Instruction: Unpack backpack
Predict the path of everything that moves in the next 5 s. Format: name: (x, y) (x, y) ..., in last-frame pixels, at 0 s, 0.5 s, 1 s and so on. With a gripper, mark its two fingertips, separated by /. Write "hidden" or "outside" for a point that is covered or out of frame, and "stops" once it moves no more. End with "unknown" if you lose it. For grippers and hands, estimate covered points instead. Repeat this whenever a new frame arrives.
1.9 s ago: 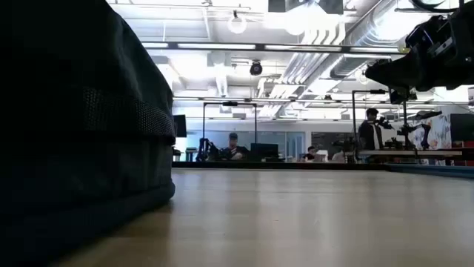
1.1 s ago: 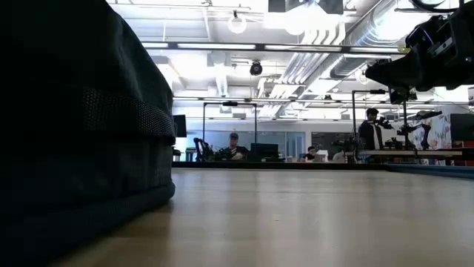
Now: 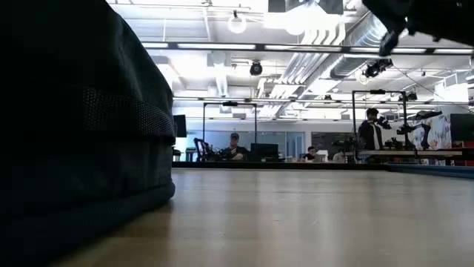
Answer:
robot's right gripper: outside outside outside outside outside outside outside (164, 34)/(164, 34) (160, 22)/(160, 22) (133, 57)/(133, 57) (103, 40)/(103, 40)

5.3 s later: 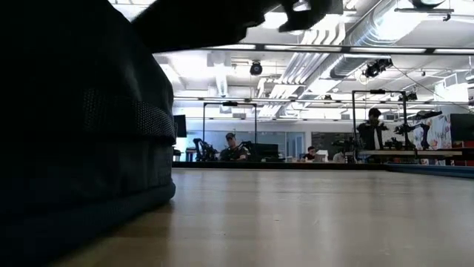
black zippered bag: (74, 126) (74, 126) (68, 128) (59, 106) (76, 50) (276, 78) (285, 100) (295, 122) (305, 145) (305, 145) (293, 148)
robot's left gripper: (111, 55)/(111, 55) (111, 56)/(111, 55) (111, 56)/(111, 56) (111, 56)/(111, 56) (111, 56)/(111, 55) (123, 33)/(123, 33) (115, 23)/(115, 23) (122, 20)/(122, 19) (124, 26)/(124, 26) stops
robot's right gripper: (112, 44)/(112, 44) (190, 21)/(148, 7) (139, 97)/(99, 47) (47, 108)/(47, 105) outside outside outside outside (326, 24)/(326, 24) (390, 127)/(359, 117) (336, 161)/(331, 156)

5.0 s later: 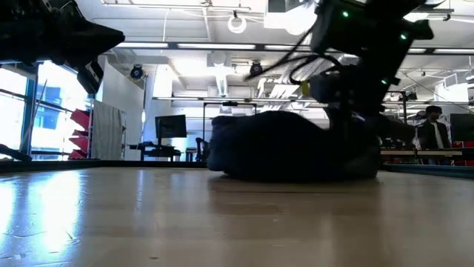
black zippered bag: (293, 148) (285, 124) (260, 104) (196, 123) (181, 132) (175, 139) (184, 132) (207, 115) (178, 135) stops
robot's left gripper: (123, 25)/(123, 25) (123, 26)/(123, 26) (125, 26)/(125, 26) (114, 2)/(114, 2) (90, 37)/(90, 37) (59, 108)/(59, 108) (118, 105)/(118, 105) (151, 52)/(151, 52) (115, 50)/(115, 50) (140, 52)/(140, 52) (144, 58)/(144, 58)
robot's right gripper: (336, 161)/(331, 156) (255, 53)/(255, 53) (251, 44)/(251, 44) (135, 68)/(138, 70) (192, 19)/(185, 35) (270, 120)/(240, 110) (252, 122)/(252, 122) (100, 24)/(101, 26) outside outside outside

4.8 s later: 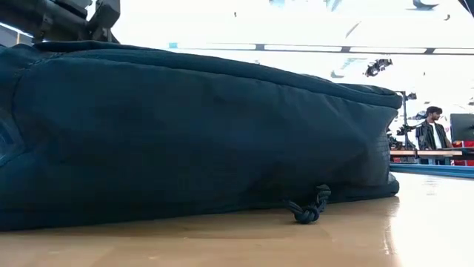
black zippered bag: (178, 135) (178, 135) (178, 135) (178, 135) (178, 135) (178, 135) (178, 135) (178, 135) (178, 127) (183, 132) (189, 141)
robot's left gripper: (138, 54)/(138, 54) (146, 60)/(146, 60) (144, 60)/(144, 60) (144, 60)/(144, 60) (144, 60)/(144, 60) (145, 60)/(145, 60) (135, 82)/(136, 80) (109, 107)/(110, 95) (104, 106)/(104, 90) (96, 119)/(96, 105) (125, 40)/(117, 26)
robot's right gripper: outside outside outside outside outside outside outside (181, 68)/(176, 87) (171, 131)/(166, 146) (177, 133)/(177, 133) (188, 112)/(188, 112)

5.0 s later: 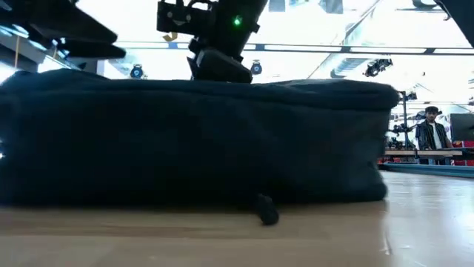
black zippered bag: (189, 141) (191, 136) (203, 134) (217, 129) (222, 127) (224, 129) (228, 130) (234, 125) (247, 121) (271, 119) (261, 119)
robot's left gripper: (125, 40)/(117, 26) (137, 87)/(128, 83) (127, 76)/(113, 71) (145, 107)/(143, 114) (146, 94)/(146, 95) (124, 29)/(124, 29) (119, 27)/(119, 27) (109, 23)/(109, 23) (94, 18)/(94, 18) (99, 51)/(99, 51) outside
robot's right gripper: (188, 112)/(188, 112) (169, 108)/(169, 108) (189, 112)/(189, 112) (188, 109)/(188, 109) (184, 98)/(184, 98) (189, 28)/(191, 26) (129, 4)/(141, 9) (130, 20)/(131, 20) (209, 50)/(209, 50) (365, 77)/(365, 77) (329, 52)/(329, 52)

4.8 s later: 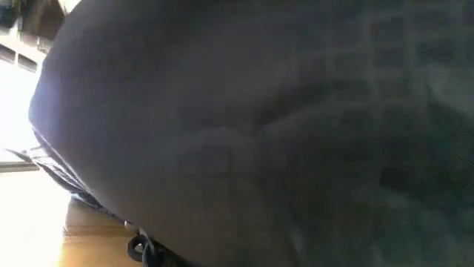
black zippered bag: (274, 119) (241, 120) (241, 119) (227, 126) (222, 134) (216, 134) (211, 132) (208, 131) (184, 137) (171, 133) (180, 119)
robot's left gripper: (113, 36)/(113, 36) outside (255, 77)/(250, 79) (223, 100)/(223, 100) (217, 106)/(217, 106) (212, 56)/(211, 56) (290, 43)/(288, 45) (324, 72)/(324, 74) (287, 89)/(287, 89) (263, 78)/(264, 79) outside
robot's right gripper: (376, 67)/(376, 67) (287, 45)/(287, 45) (276, 44)/(276, 44) (332, 64)/(332, 64) (414, 51)/(414, 51) (382, 59)/(382, 59) (359, 59)/(359, 59) (352, 57)/(352, 57) (403, 42)/(403, 42) (253, 53)/(253, 53) outside

